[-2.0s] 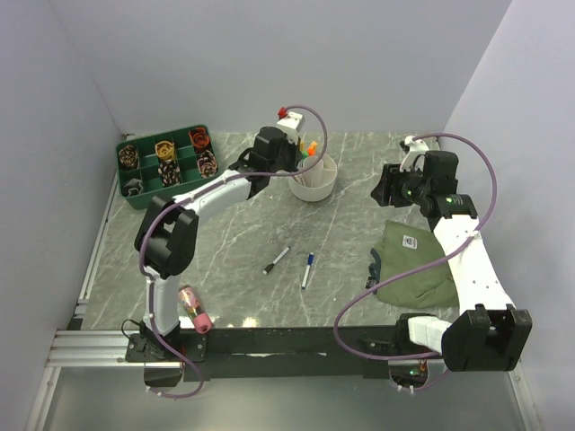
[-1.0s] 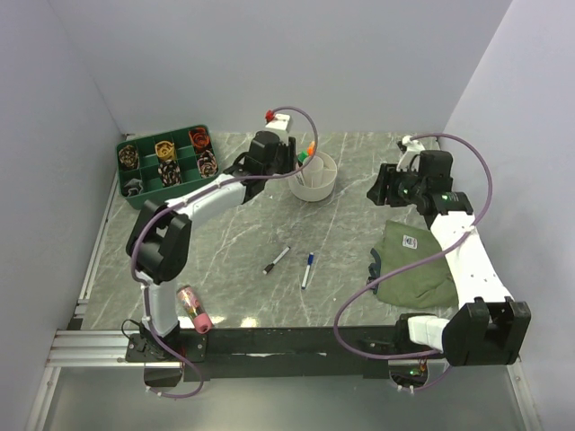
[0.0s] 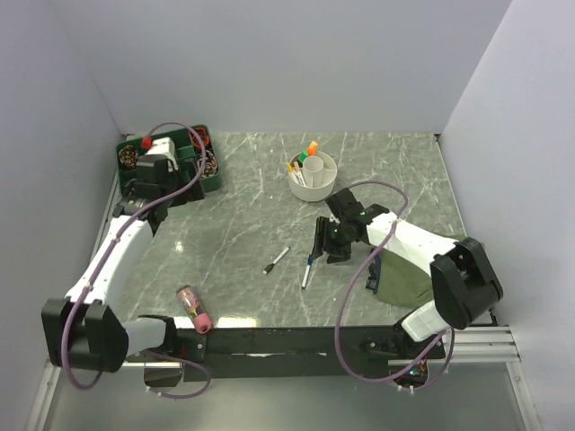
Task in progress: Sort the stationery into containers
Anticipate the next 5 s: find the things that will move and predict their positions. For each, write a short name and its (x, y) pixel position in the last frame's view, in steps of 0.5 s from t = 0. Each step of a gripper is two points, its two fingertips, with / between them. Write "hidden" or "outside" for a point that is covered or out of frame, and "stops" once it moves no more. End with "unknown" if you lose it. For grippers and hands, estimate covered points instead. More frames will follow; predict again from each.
blue-capped white marker: (307, 270) (307, 270) (308, 272) (308, 229) hidden hidden (327, 175) stops
robot's left gripper: (171, 194)/(202, 187) (166, 201)/(195, 191) (158, 202)/(186, 189) (162, 203)/(189, 190) (184, 188)/(209, 179) (192, 178)/(217, 175) (201, 177)/(226, 175) (208, 181)/(232, 181) (249, 231)/(266, 239) (198, 217)/(224, 215) (164, 206)/(191, 200)
robot's right gripper: (312, 258)/(327, 261) (306, 259)/(320, 261) (307, 259)/(311, 259) (302, 214)/(302, 214) (310, 173)/(311, 173) (330, 151)/(331, 151) (325, 148)/(328, 147) (329, 147)/(340, 144) (326, 193)/(338, 189) (308, 259)/(306, 244) (274, 275)/(264, 265)

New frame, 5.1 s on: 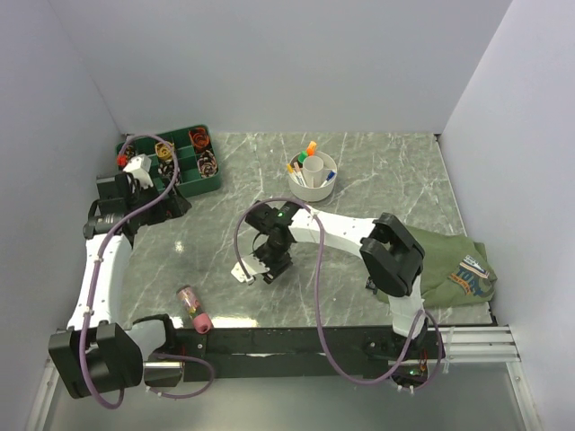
blue-capped white marker: (327, 180) (327, 180) hidden hidden (327, 180) (327, 179) (328, 175) (327, 167) (323, 159) (318, 157) (314, 154)
black-capped white marker: hidden (277, 260) hidden hidden (317, 167) (329, 166) (328, 171) (328, 167) (325, 160) (320, 157) (315, 154)
robot's left gripper: (162, 211)/(189, 204) (164, 215)/(189, 205) (166, 216)/(189, 204) (180, 200)/(197, 186) (179, 186)/(197, 175) (186, 189)/(204, 179) (184, 190)/(205, 181) (180, 189)/(203, 182) (181, 210)/(199, 226) (184, 255)/(174, 288) (205, 280)/(185, 309)
robot's right gripper: (275, 276)/(265, 266) (270, 274)/(263, 266) (268, 270)/(267, 269) (275, 160)/(276, 157) (318, 139)/(320, 138) (333, 146)/(335, 146) (333, 153)/(335, 153) (332, 152)/(339, 154) (327, 162)/(338, 159) (314, 207)/(323, 198) (321, 218)/(330, 208)

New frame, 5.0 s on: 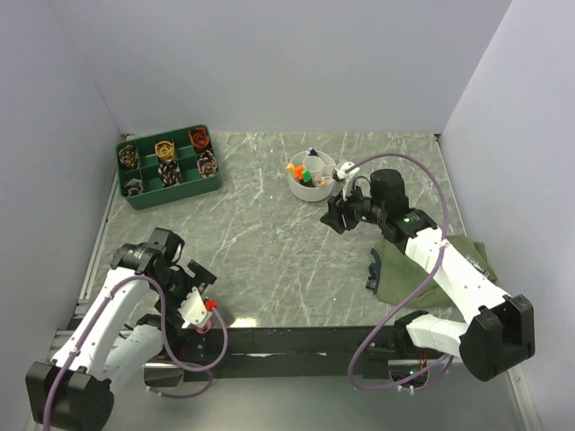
clear tube with pink cap: (194, 309) (194, 309) (194, 309) (198, 300) (203, 286) (207, 271) (218, 250) (238, 213) (283, 149) (306, 134) (314, 141)
robot's left gripper: (206, 281)/(186, 309) (214, 297)/(192, 318) (216, 304)/(193, 322) (218, 296)/(199, 318) (226, 277)/(210, 300) (220, 267)/(212, 290) (217, 263)/(213, 280) (237, 235)/(235, 246) (297, 134)/(299, 147) (319, 129)/(320, 137) (326, 138)/(328, 147)
robot's right gripper: (321, 218)/(330, 208) (321, 215)/(331, 205) (322, 214)/(332, 204) (322, 210)/(333, 200) (321, 207)/(332, 196) (321, 207)/(332, 197) (321, 208)/(331, 197) (324, 195)/(336, 186) (347, 168)/(359, 165) (349, 155)/(362, 154) (349, 161)/(362, 161)

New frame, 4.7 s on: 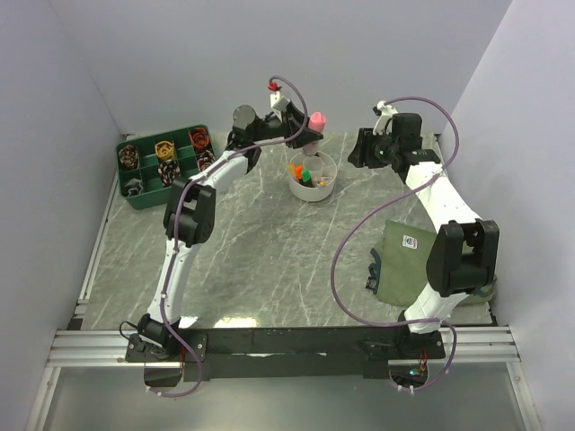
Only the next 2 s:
clear tube with pink cap: (314, 134) (314, 148) (314, 161) stops
robot's left gripper: (321, 127)/(323, 136) (326, 146)/(328, 154) (317, 145)/(322, 161) (271, 106)/(285, 129) (226, 177)/(251, 187)
robot's right gripper: (349, 159)/(361, 158) (351, 167)/(363, 166) (350, 168)/(363, 166) (344, 165)/(364, 163) (356, 178)/(385, 176)

